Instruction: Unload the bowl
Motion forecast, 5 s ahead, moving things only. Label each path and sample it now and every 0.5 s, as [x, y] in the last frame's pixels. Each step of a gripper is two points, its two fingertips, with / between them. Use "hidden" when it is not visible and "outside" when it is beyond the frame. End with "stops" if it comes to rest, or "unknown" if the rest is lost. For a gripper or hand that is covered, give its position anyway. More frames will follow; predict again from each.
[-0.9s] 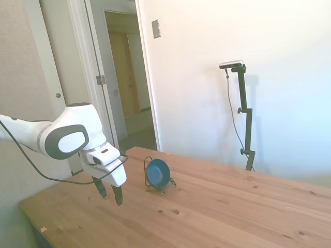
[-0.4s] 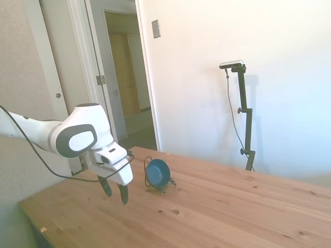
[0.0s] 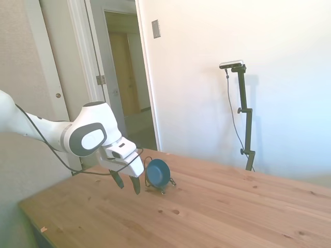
blue bowl: [158, 174] [158, 174] [158, 174] [158, 174] [158, 173] [159, 172] [164, 169] [151, 172] [137, 191] [136, 206] [137, 210]
gripper: [138, 190]/[124, 185] [153, 171]/[137, 169] [156, 172]/[138, 172] [158, 172]/[140, 173] [153, 174]/[142, 175] [151, 176]/[147, 176] [152, 169]/[152, 169] [142, 168]/[142, 168] [118, 185]/[118, 185] [123, 199]/[123, 199] [125, 200]/[124, 200]

